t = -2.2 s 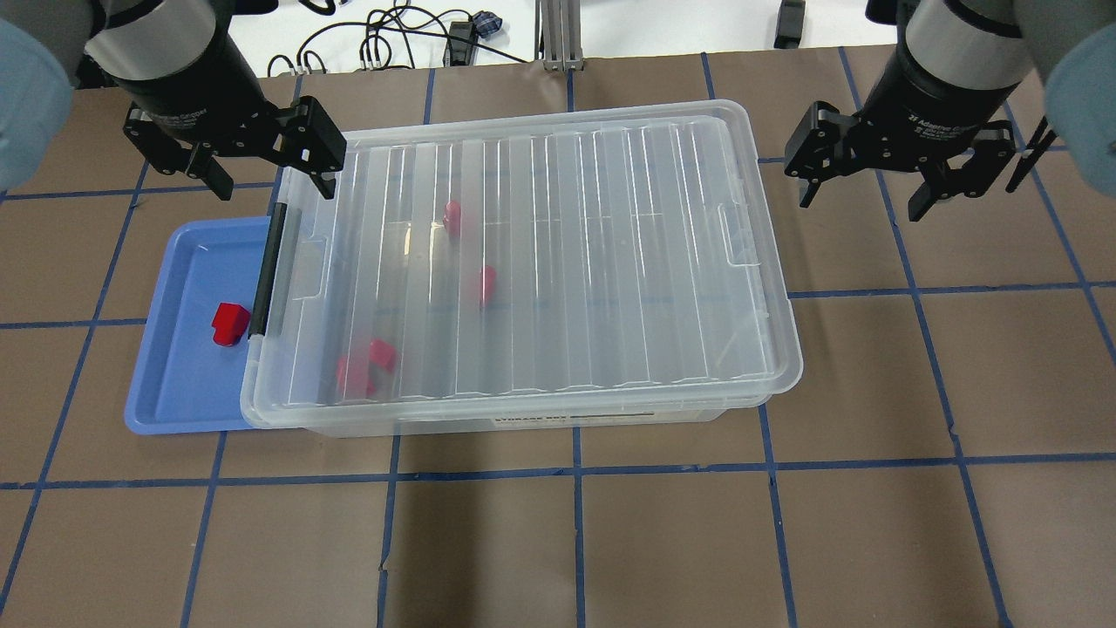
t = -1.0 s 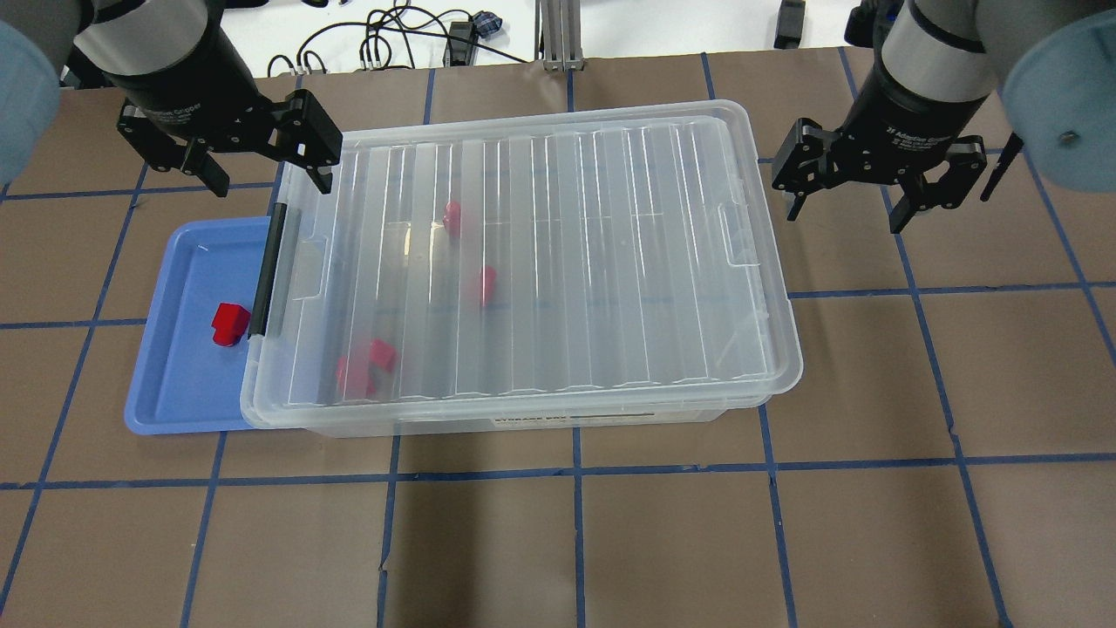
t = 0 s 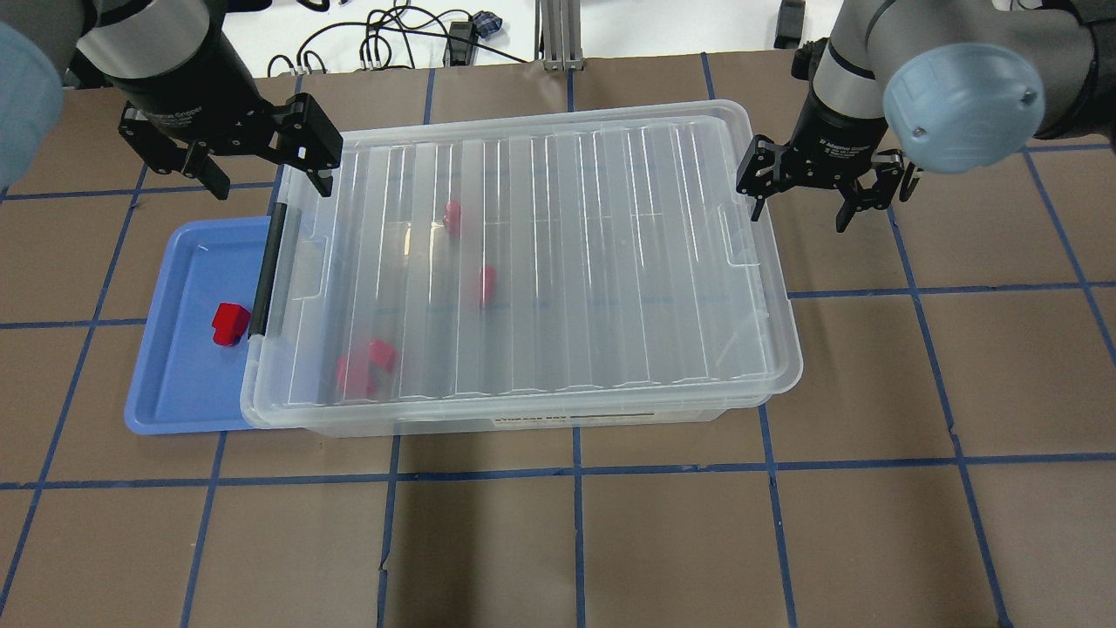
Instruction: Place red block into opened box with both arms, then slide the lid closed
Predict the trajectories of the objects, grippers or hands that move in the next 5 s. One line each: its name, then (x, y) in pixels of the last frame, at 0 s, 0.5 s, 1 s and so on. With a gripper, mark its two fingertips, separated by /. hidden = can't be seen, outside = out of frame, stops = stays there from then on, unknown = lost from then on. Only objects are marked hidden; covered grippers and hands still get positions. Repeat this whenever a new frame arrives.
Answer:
clear plastic lid: (521, 265) (521, 265) (530, 264) (565, 262) (605, 259) (634, 256) (648, 255) (675, 254) (706, 253) (717, 253) (720, 253)
robot's left gripper: (229, 191)/(323, 188) (232, 194)/(325, 190) (235, 195)/(328, 192) (231, 190)/(325, 187) (227, 184)/(321, 180) (162, 203)/(251, 190) (121, 234)/(189, 227) (131, 270)/(190, 269) (172, 299)/(224, 302) (197, 312)/(246, 316) (215, 320)/(243, 323)
robot's right gripper: (758, 216)/(836, 226) (754, 223)/(829, 232) (757, 226)/(832, 234) (783, 227)/(861, 229) (832, 222)/(910, 222) (863, 222)/(943, 218) (875, 221)/(955, 215) (906, 220)/(986, 212) (934, 221)/(1014, 212) (944, 222)/(1023, 211) (950, 221)/(1030, 211)

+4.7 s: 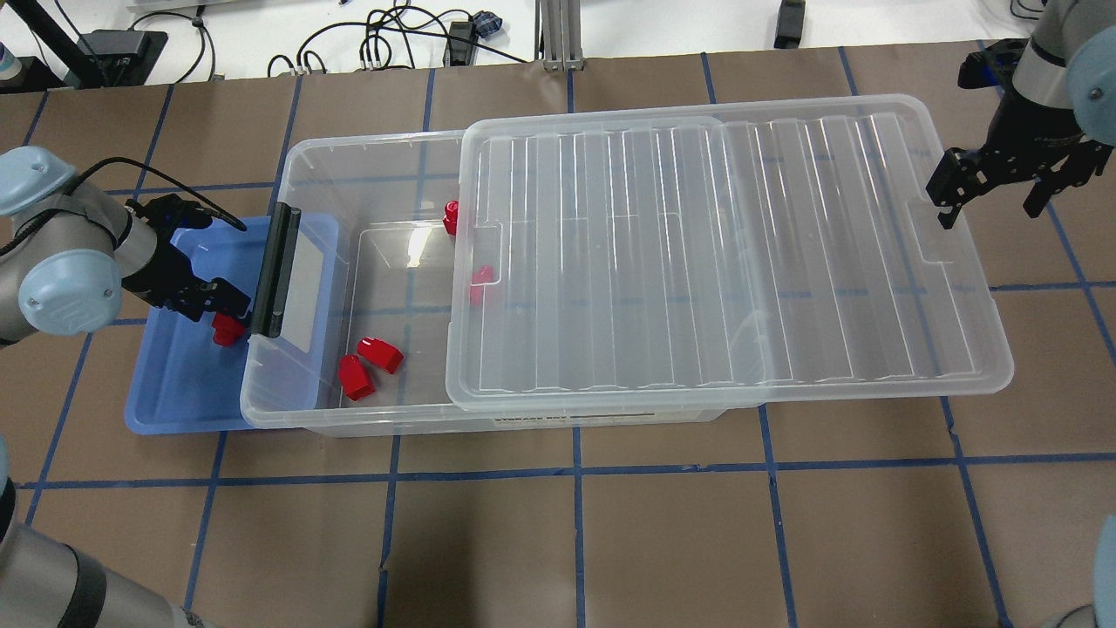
red block: (228, 323) (225, 320) (218, 269) (211, 212) (332, 237) (362, 264) (380, 291) (393, 307) stops
robot's left gripper: (200, 315)/(248, 320) (218, 316)/(237, 319) (176, 252)/(196, 255) (203, 208)/(228, 210) (330, 236)/(357, 234) (362, 267)/(386, 265) (376, 301)/(399, 297) (382, 303)/(404, 301) (365, 289)/(418, 285) (347, 267)/(411, 263) (295, 217)/(373, 213)
robot's right gripper: (947, 222)/(1027, 211) (950, 220)/(1030, 210) (955, 208)/(1037, 197) (978, 167)/(1067, 155) (982, 157)/(1072, 146) (981, 152)/(1071, 142) (981, 153)/(1071, 142) (981, 155)/(1071, 144) (985, 162)/(1075, 151) (982, 166)/(1072, 156) (978, 186)/(1065, 178)

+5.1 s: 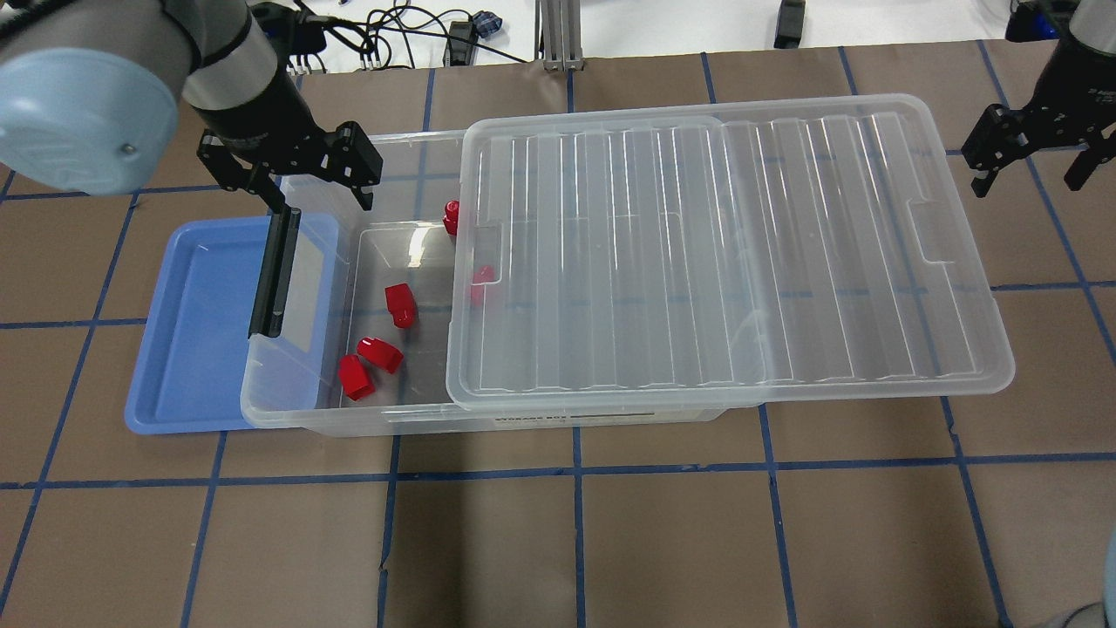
clear plastic lid: (720, 253) (720, 253) (720, 253) (719, 253) (699, 253) (655, 256) (600, 260) (553, 263) (534, 265) stops
robot's left gripper: (285, 207)/(365, 204) (257, 179)/(347, 177) (226, 167)/(319, 175) (219, 162)/(315, 167) (204, 173)/(304, 172) stops
robot's right gripper: (981, 190)/(1068, 184) (991, 212)/(1076, 209) (984, 226)/(1067, 225) (976, 235)/(1059, 233) (954, 234)/(1035, 233) (909, 234)/(989, 231) (854, 234)/(933, 230) (807, 236)/(885, 235) (790, 238)/(867, 236) (790, 232)/(868, 230) (805, 192)/(889, 190)

